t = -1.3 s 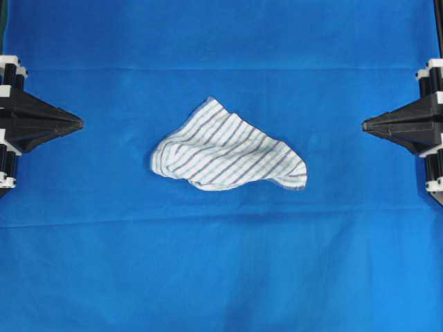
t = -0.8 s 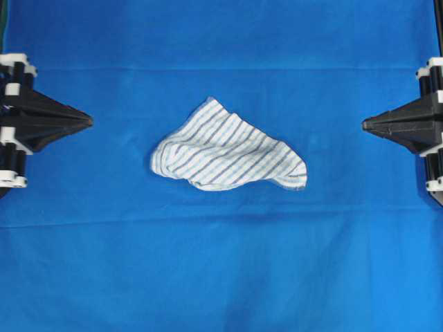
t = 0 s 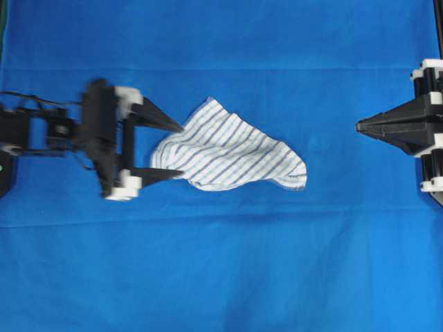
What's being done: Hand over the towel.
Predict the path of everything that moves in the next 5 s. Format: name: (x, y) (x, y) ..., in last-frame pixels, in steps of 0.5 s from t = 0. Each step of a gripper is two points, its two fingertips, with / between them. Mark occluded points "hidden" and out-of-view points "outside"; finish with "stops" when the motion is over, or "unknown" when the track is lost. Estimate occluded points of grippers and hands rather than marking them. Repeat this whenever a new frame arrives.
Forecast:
white towel with blue stripes: (226, 151) (228, 151) (229, 151) (222, 153) (206, 137) (198, 139) (190, 141) (179, 142) (164, 144) (162, 144) (214, 142)
robot's left gripper: (185, 126)/(184, 177) (206, 148)/(206, 193) (204, 164)/(204, 183) (206, 147)/(206, 153) (172, 129)/(172, 135) (172, 129)/(171, 136) (172, 129)/(171, 136) (172, 130)/(171, 136) (172, 129)/(172, 136) (176, 130)/(175, 139) (161, 95)/(156, 163)
robot's right gripper: (353, 146)/(352, 129) (353, 146)/(351, 129) (353, 146)/(351, 129) (353, 146)/(351, 129) (349, 147)/(348, 131) (338, 149)/(336, 129) (248, 176)/(245, 113) (167, 176)/(167, 115) (160, 160)/(160, 135) (161, 159)/(161, 138) (217, 154)/(217, 134)

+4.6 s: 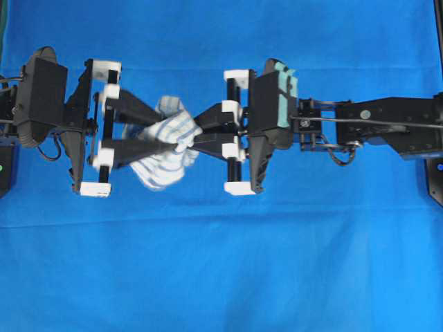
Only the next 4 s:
white towel with blue stripes: (162, 144) (224, 142) (268, 137) (233, 120) (219, 133) (217, 133) (217, 132) stops
robot's left gripper: (176, 124)/(175, 145) (156, 94)/(150, 162) (138, 92)/(132, 160) (139, 92)/(133, 160) (140, 93)/(134, 161) (140, 93)/(134, 161) (140, 93)/(134, 161) (140, 93)/(134, 161) (112, 93)/(105, 161)
robot's right gripper: (164, 158)/(164, 138) (231, 153)/(230, 132) (274, 149)/(273, 128) (236, 128)/(238, 112) (233, 149)/(235, 135) (230, 164)/(237, 122) (249, 136)/(256, 82) (288, 134)/(292, 74) (320, 134)/(323, 73)

